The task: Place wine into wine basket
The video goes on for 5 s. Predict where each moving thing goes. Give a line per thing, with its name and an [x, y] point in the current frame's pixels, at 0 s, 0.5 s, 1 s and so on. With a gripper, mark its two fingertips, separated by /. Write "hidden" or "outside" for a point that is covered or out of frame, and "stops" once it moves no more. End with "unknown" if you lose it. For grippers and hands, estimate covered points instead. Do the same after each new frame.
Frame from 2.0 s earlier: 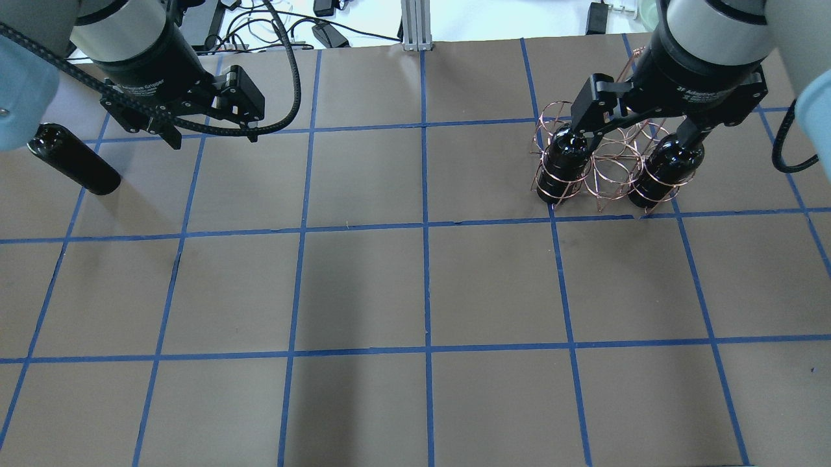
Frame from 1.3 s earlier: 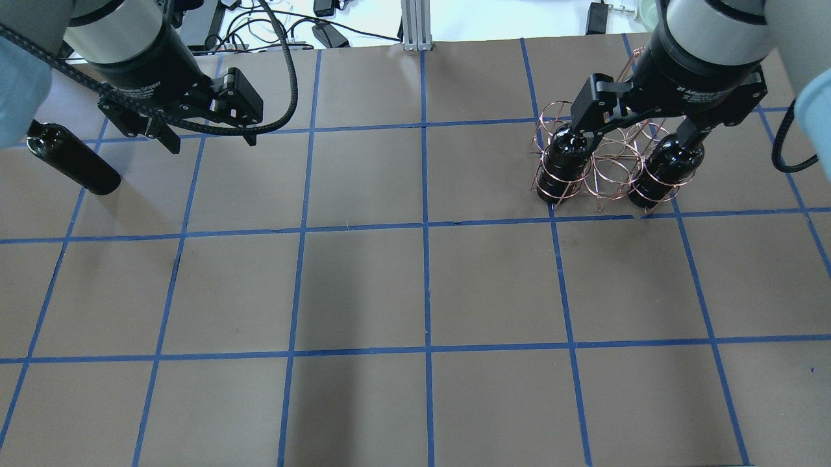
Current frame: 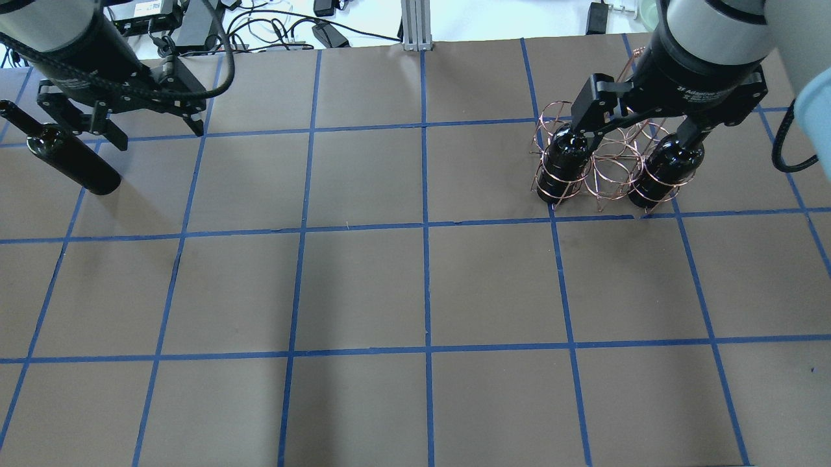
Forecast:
dark wine bottle: [69, 154] [69, 154] [69, 154] [69, 154] [69, 154] [69, 154] [69, 154] [69, 154] [69, 149] [138, 152] [217, 156]
robot's left gripper: [128, 144]/[198, 131] [52, 135]/[115, 118] outside/[27, 110] outside/[10, 115] outside/[24, 109] outside/[39, 109] [8, 112]/[42, 113] [22, 118]/[40, 119] [21, 113]/[37, 114] [75, 90]/[92, 88] [183, 98]/[201, 94]

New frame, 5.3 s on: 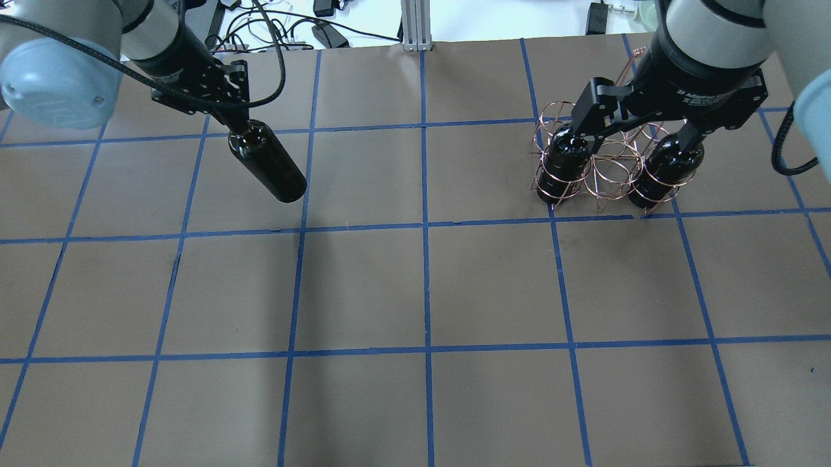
dark wine bottle: [266, 158] [279, 191] [291, 224] [298, 244] [299, 250] [300, 259] stops
robot's left gripper: [230, 120]/[248, 117] [257, 168]/[276, 165] [266, 199]/[285, 196] [267, 208]/[286, 205] [269, 214]/[289, 210] [266, 221]/[291, 217] [215, 168]/[277, 157] [108, 108]/[175, 102] [38, 113]/[109, 109] [21, 120]/[92, 117] [17, 121]/[88, 119]
robot's right gripper: [596, 145]/[680, 142] [596, 146]/[680, 142] [596, 146]/[680, 142] [596, 145]/[680, 142] [596, 145]/[680, 142] [596, 145]/[680, 142] [591, 139]/[674, 132] [582, 137]/[662, 128] [474, 122]/[551, 119] [340, 160]/[413, 164] [263, 208]/[331, 211]

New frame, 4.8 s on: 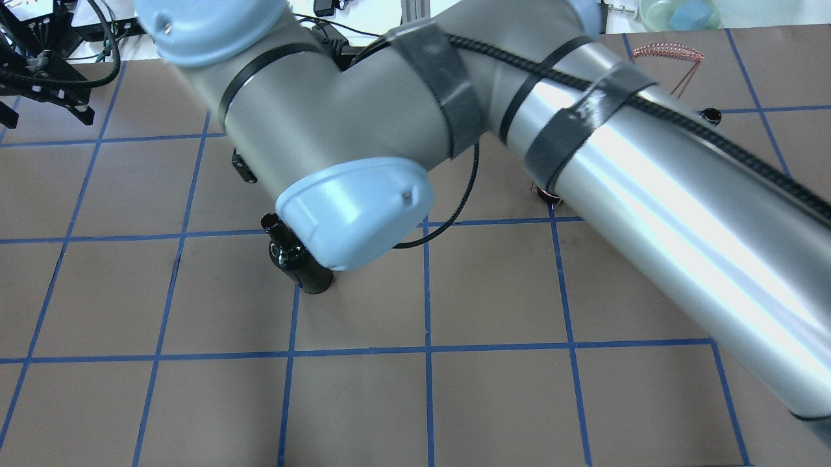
dark wine bottle: [299, 257] [299, 257] [299, 257] [299, 257] [299, 256] [299, 254] hidden [522, 217] [601, 182] [637, 143] [641, 126]
robot's left gripper: [18, 121]/[88, 118] [18, 120]/[88, 119] [22, 120]/[91, 119] [27, 122]/[96, 121] [28, 122]/[97, 121] [26, 121]/[95, 121] [29, 121]/[98, 122] [68, 116]/[138, 116] [131, 116]/[203, 110] [146, 120]/[218, 113] [155, 123]/[228, 115]
robot's right gripper: [292, 187]/[362, 192] [251, 218]/[316, 220] [248, 223]/[309, 223] [255, 226]/[310, 227] [270, 231]/[299, 231] [275, 224]/[296, 224] [338, 190]/[360, 189] [472, 184]/[496, 179] [605, 146]/[628, 136] [664, 99]/[686, 90] [662, 80]/[682, 72]

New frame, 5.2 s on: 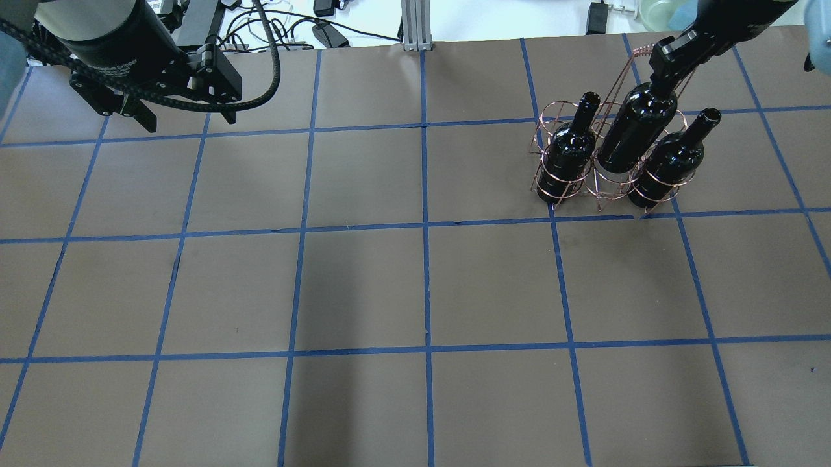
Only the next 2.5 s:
dark wine bottle: [639, 123] [624, 149] [623, 155] stops
robot's right gripper: [661, 78]/[680, 70] [654, 85]/[675, 76] [643, 85]/[691, 66] [645, 67]/[710, 49] [584, 88]/[662, 80] [557, 102]/[637, 103]

